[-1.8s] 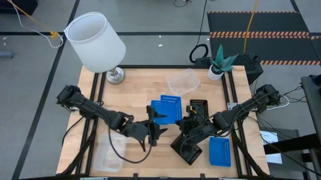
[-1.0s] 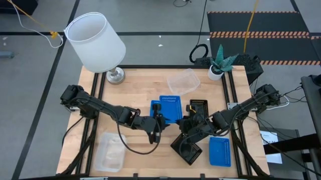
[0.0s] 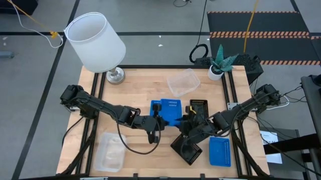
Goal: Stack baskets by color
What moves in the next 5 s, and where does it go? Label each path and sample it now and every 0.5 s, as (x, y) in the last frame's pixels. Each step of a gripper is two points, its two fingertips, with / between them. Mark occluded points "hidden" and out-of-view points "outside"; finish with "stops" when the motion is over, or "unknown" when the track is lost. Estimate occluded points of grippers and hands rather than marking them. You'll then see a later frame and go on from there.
blue plastic basket: (171, 112) (169, 114) (165, 113) (162, 111) (160, 111) stops
robot's left gripper: (169, 123)/(169, 123) (167, 124)/(167, 124) (156, 126)/(156, 126) (157, 122)/(157, 122) (158, 121)/(158, 122) (157, 121)/(157, 122) (158, 120)/(158, 121) (157, 120)/(157, 121) (156, 118)/(156, 122) (156, 119)/(156, 123) (153, 120)/(153, 123)
robot's right gripper: (174, 124)/(175, 120) (181, 134)/(181, 123) (190, 141)/(189, 130) stops

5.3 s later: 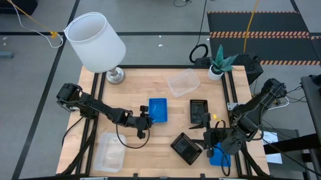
robot's left gripper: (153, 120)/(152, 123) (154, 121)/(153, 124) (151, 125)/(151, 129) (150, 129)/(150, 134) (150, 131)/(149, 136) (150, 131)/(149, 136) (151, 127)/(150, 132) (152, 122)/(152, 127) (155, 117)/(155, 122) stops
robot's right gripper: (190, 139)/(189, 129) (190, 139)/(189, 129) (190, 140)/(189, 129) (190, 140)/(189, 129) (189, 134)/(189, 124) (184, 120)/(186, 111) (176, 103)/(178, 95) (177, 93)/(179, 86) (177, 94)/(178, 87) (177, 94)/(178, 89) (176, 94)/(177, 90)

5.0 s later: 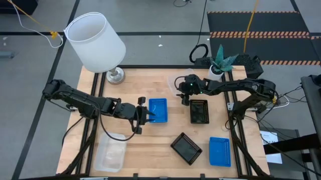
clear plastic container: (184, 82) (184, 82) (185, 85) (183, 92) (181, 97) (181, 97) (180, 97) (177, 95) (166, 87) (162, 83) (166, 83)
robot's left gripper: (155, 115)/(154, 120) (156, 114)/(155, 119) (156, 109)/(156, 114) (165, 113)/(164, 123) (171, 114)/(169, 122) (173, 108)/(171, 116) (172, 111)/(170, 116) (169, 114)/(169, 114) (164, 104)/(164, 104) (165, 102)/(165, 102) (166, 100)/(166, 100)
robot's right gripper: (176, 94)/(177, 90) (176, 94)/(176, 93) (177, 98)/(177, 98) (178, 112)/(178, 112) (181, 116)/(181, 115) (181, 117)/(181, 117) (182, 119)/(182, 119) (181, 118)/(180, 116) (177, 106)/(178, 100) (180, 97)/(184, 90) (179, 95)/(182, 89)

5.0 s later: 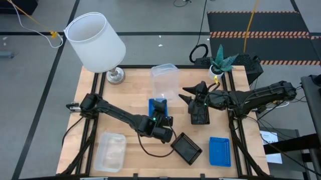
clear plastic container: (166, 83) (167, 82) (168, 81) (167, 84) (167, 87) (169, 87) (169, 85) (169, 85) (169, 84) (169, 84) (159, 98)
robot's left gripper: (166, 100)/(166, 100) (167, 99)/(166, 99) (167, 99)/(167, 99) (168, 99)/(168, 99) (172, 101)/(173, 105) (175, 106)/(176, 113) (164, 103)/(170, 113) (157, 76)/(163, 85) (164, 75)/(168, 82) (165, 76)/(165, 77) (165, 81)/(165, 81)
robot's right gripper: (179, 95)/(182, 89) (179, 92)/(184, 86) (177, 89)/(179, 86) (178, 87)/(178, 87) (178, 87)/(178, 87) (180, 85)/(180, 85) (181, 84)/(181, 84) (181, 84)/(181, 84) (182, 83)/(182, 83) (182, 83)/(182, 83) (177, 92)/(182, 86)

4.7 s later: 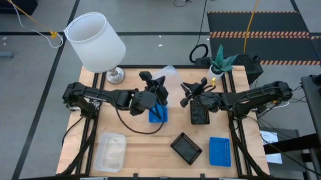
clear plastic container: (169, 84) (152, 108) (136, 131) (119, 154) (110, 157) (106, 159) (104, 157) (106, 153) stops
robot's left gripper: (165, 77)/(165, 77) (162, 86)/(162, 86) (145, 110)/(145, 110) (126, 132)/(126, 132) (115, 135)/(115, 135) (112, 140)/(112, 140) (110, 137)/(110, 137) (111, 132)/(111, 132) (111, 133)/(111, 133) (111, 132)/(111, 133) (113, 135)/(112, 136)
robot's right gripper: (181, 84)/(182, 83) (179, 100)/(183, 91) (187, 106)/(189, 97) stops

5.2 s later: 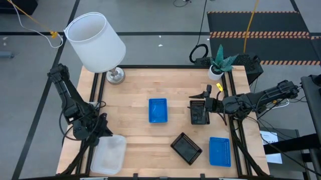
black plastic basket: (186, 148) (186, 148) (186, 148) (186, 148) (186, 148) (186, 148) (186, 148) (188, 148) (189, 147) (189, 142) (190, 132)
robot's left gripper: (113, 135)/(112, 136) (113, 133)/(112, 136) (116, 133)/(115, 136) (117, 133)/(116, 136) (126, 122)/(126, 126) (136, 127)/(136, 130) (140, 127)/(140, 131) (141, 125)/(141, 128) (141, 125)/(141, 128) stops
robot's right gripper: (187, 106)/(189, 97) (187, 106)/(189, 97) (187, 106)/(189, 97) (187, 106)/(189, 98) (191, 144)/(189, 135) (195, 164)/(192, 155) (196, 164)/(193, 156) (196, 162)/(194, 158) (195, 159)/(195, 159) (193, 161)/(192, 161) (194, 147)/(194, 146)

